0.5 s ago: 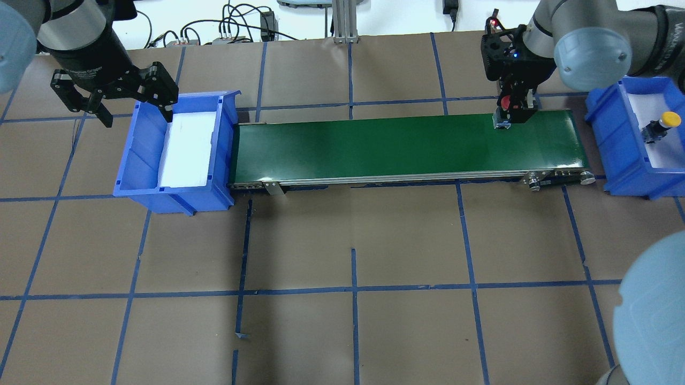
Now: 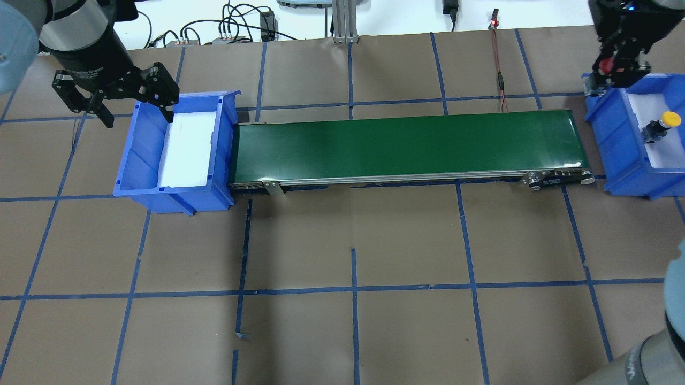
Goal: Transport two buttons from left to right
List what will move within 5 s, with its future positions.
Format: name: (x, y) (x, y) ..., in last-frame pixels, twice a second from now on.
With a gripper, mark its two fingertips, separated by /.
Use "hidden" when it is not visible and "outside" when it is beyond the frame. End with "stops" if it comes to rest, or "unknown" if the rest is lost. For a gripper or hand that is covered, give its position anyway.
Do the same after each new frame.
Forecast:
red push button: (599, 77) (618, 93) (636, 109) (649, 123) (648, 124) (647, 126) (643, 119) stops
robot's right gripper: (597, 85)/(593, 71) (670, 93)/(666, 78) (656, 115)/(651, 101) (640, 128)/(635, 115) (640, 131)/(635, 119) (641, 135)/(635, 120) (658, 128)/(648, 100) (674, 113)/(661, 78) (594, 95)/(595, 60) (489, 104)/(521, 75) (453, 114)/(503, 99)

